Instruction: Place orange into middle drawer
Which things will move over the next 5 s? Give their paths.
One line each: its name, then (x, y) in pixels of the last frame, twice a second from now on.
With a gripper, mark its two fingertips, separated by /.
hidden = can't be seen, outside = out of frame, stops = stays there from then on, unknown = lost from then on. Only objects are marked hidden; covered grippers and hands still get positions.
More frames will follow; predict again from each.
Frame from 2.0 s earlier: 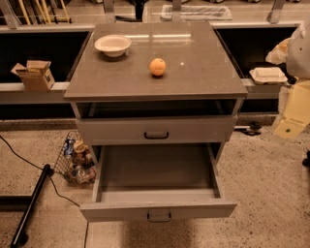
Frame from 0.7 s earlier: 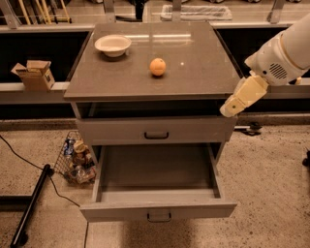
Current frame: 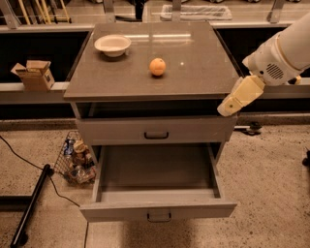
orange: (157, 67) (157, 67) (157, 67) (157, 67) (157, 67) (157, 67) (157, 67) (158, 66) (158, 65) (162, 65) (170, 63)
robot gripper: (221, 112)/(227, 100) (200, 102)/(206, 91) (181, 93)/(189, 83) (174, 88)/(182, 79) (172, 88)/(180, 78) (163, 84)/(173, 72) (155, 81)/(166, 68) (152, 78)/(162, 64) (155, 71)/(162, 61) (159, 70)/(166, 60) (167, 69)/(174, 58)

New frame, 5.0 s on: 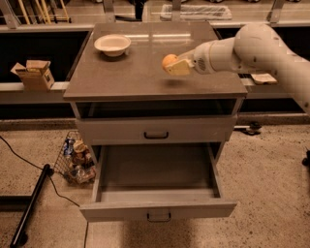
orange: (170, 63) (173, 68) (176, 72) (175, 95) (173, 114) (169, 132) (160, 151) (151, 170) (144, 179) (139, 181) (135, 181)
robot gripper: (167, 69)/(174, 58) (170, 74)/(177, 62) (172, 79)/(180, 66) (172, 103)/(179, 89) (170, 123)/(176, 108) (166, 140)/(172, 126) (157, 158)/(164, 145) (147, 177)/(154, 165) (141, 185)/(148, 174) (136, 187)/(143, 176) (132, 186)/(139, 176)

